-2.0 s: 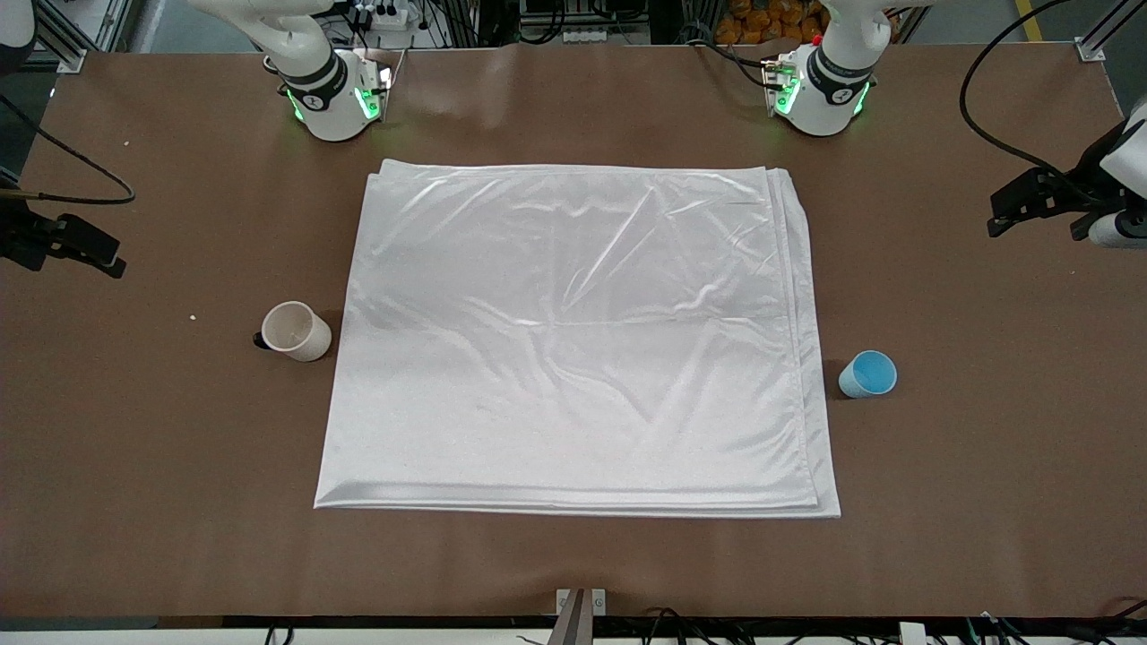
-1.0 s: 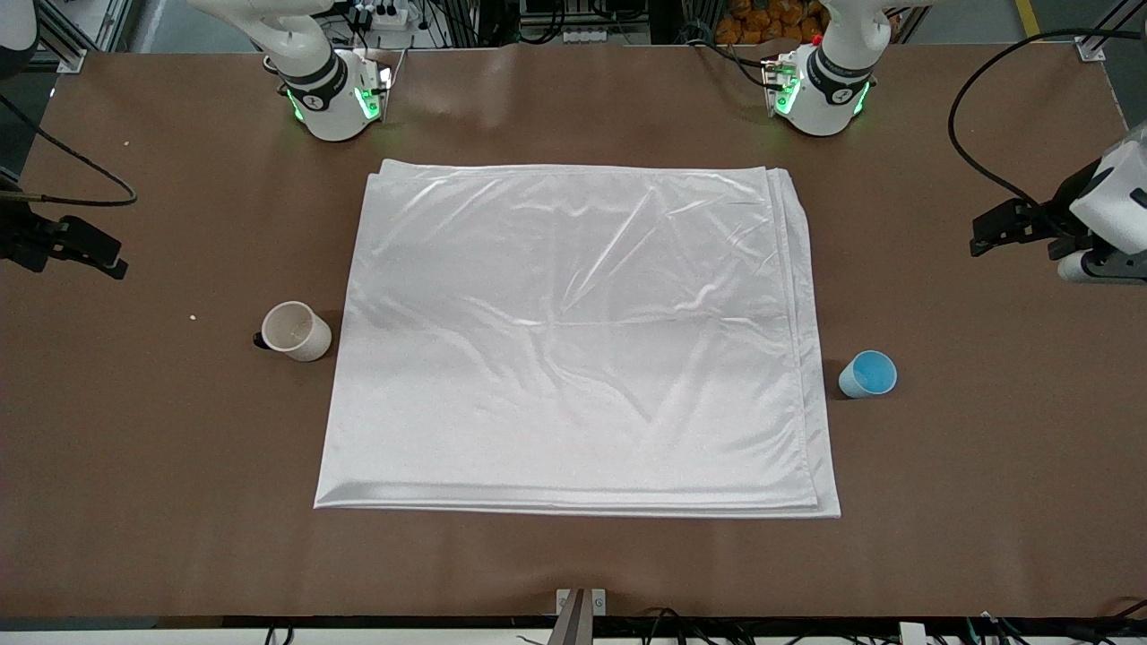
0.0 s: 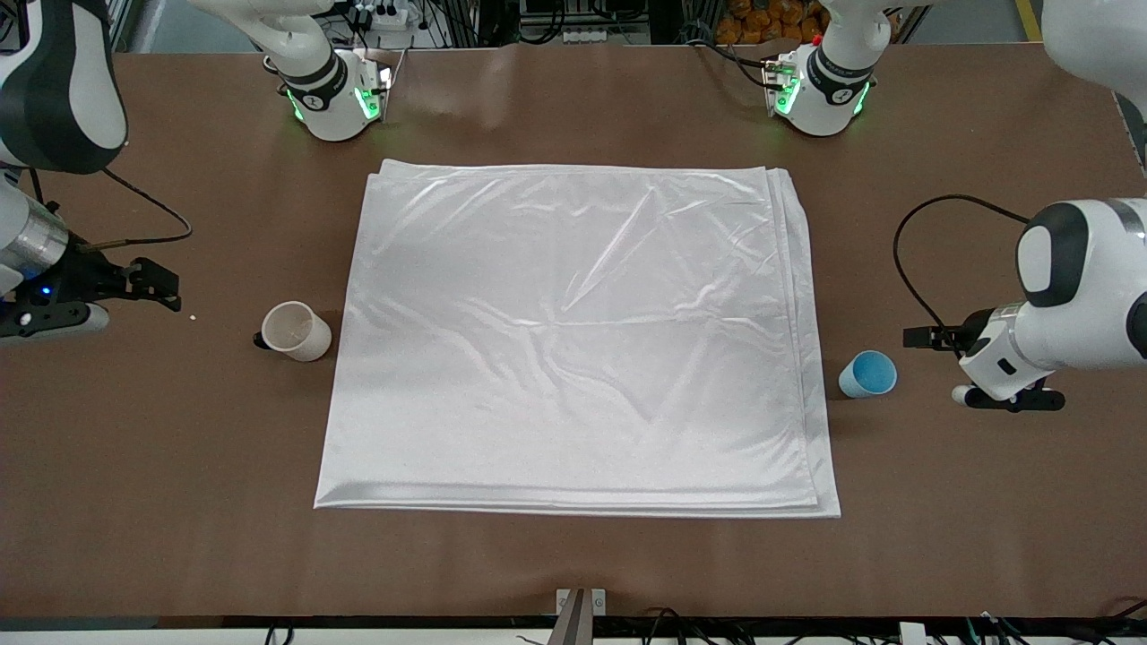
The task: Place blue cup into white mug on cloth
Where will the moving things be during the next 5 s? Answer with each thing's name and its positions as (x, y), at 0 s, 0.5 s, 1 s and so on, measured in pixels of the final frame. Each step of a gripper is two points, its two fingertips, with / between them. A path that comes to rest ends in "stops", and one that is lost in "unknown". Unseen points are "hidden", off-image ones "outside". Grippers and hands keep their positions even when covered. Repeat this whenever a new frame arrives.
white mug: (294, 331) (294, 331) (294, 331) (294, 331) (294, 331) (295, 333) (295, 334) (296, 336) (298, 343) (323, 353) (391, 354)
blue cup: (867, 374) (867, 374) (867, 374) (867, 374) (871, 382) (885, 385) (900, 388) (909, 391) (911, 390) (914, 385) (887, 375)
robot's left gripper: (907, 342)/(962, 343) (880, 365)/(931, 366) (869, 374)/(918, 376) (868, 381)/(903, 382) (884, 385)/(886, 385) (889, 390)/(892, 390) (913, 399)/(915, 400) (924, 395)/(927, 395) (930, 396)/(933, 396) (932, 390)/(935, 390) (914, 383)/(917, 383)
robot's right gripper: (108, 316)/(175, 305) (131, 338)/(187, 303) (167, 360)/(204, 314) (202, 379)/(222, 330) (228, 375)/(236, 327) (246, 369)/(246, 324) (260, 355)/(259, 338) (258, 351)/(257, 342) (259, 356)/(258, 347) (283, 371)/(283, 361) (355, 368)/(356, 358)

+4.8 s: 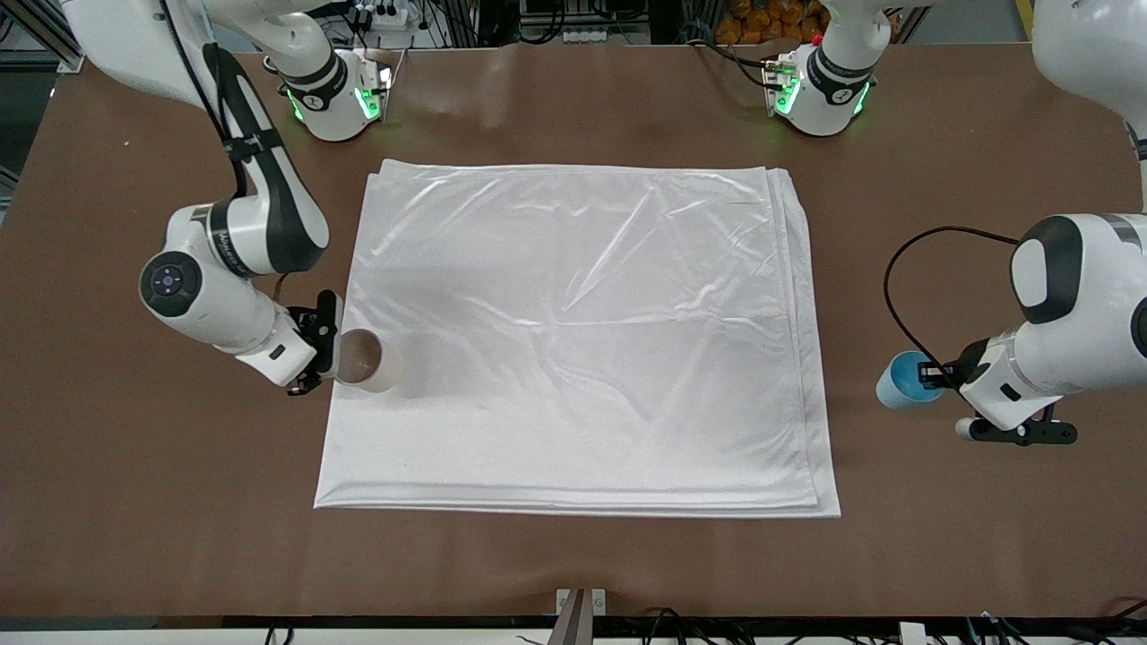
white mug: (366, 358) (433, 348) (500, 338) (543, 331) stops
blue cup: (910, 380) (849, 367) (788, 355) (733, 341) (686, 324) (637, 308) (586, 302) (554, 313) (546, 323) stops
robot's left gripper: (926, 384)/(929, 384) (870, 375)/(873, 375) (800, 358)/(803, 358) (750, 341)/(753, 341) (703, 325)/(706, 324) (662, 309)/(665, 308) (600, 299)/(602, 298) (572, 309)/(575, 309) (566, 311)/(568, 310) (552, 310)/(577, 303) (577, 343)/(624, 325)
robot's right gripper: (326, 372)/(326, 362) (408, 355)/(410, 345) (477, 339)/(479, 329) (507, 334)/(509, 325) (506, 345)/(510, 323) (448, 368)/(462, 332) (313, 378)/(348, 337) (205, 335)/(259, 303) (151, 295)/(211, 280) (95, 281)/(164, 280) (80, 280)/(149, 281)

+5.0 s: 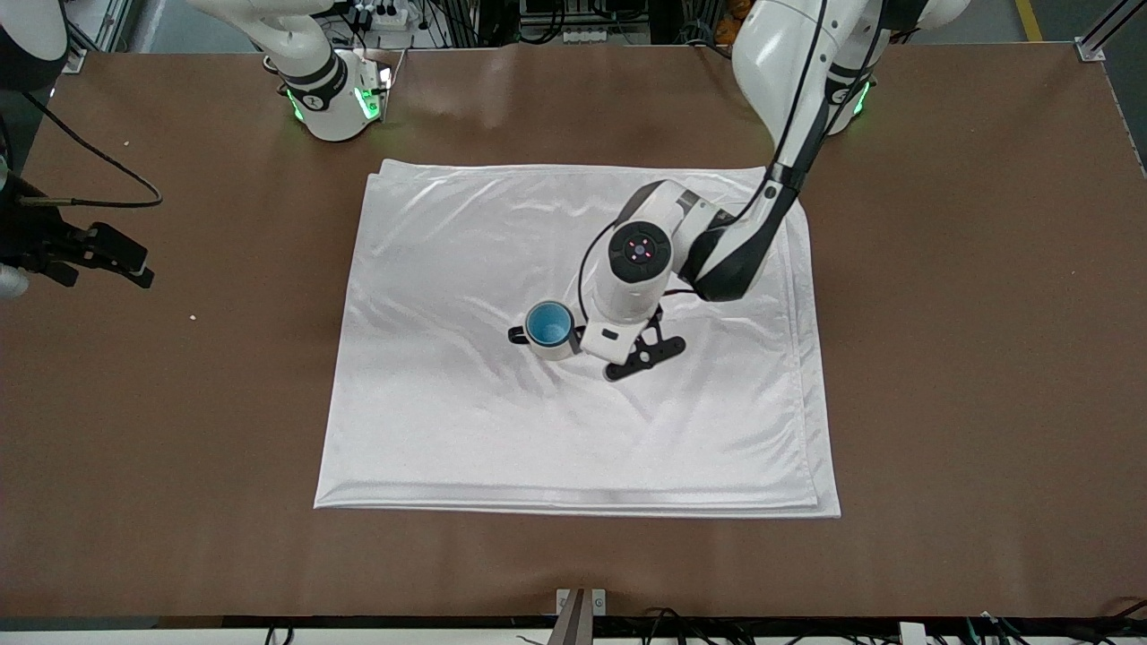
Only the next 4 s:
robot's left gripper: (587, 347)/(634, 329) (711, 389)/(758, 371) (840, 408)/(892, 399) (878, 386)/(933, 382) (915, 333)/(973, 331) (945, 288)/(1010, 288) (978, 280)/(1049, 282) (990, 278)/(1066, 286) (997, 276)/(1076, 287)

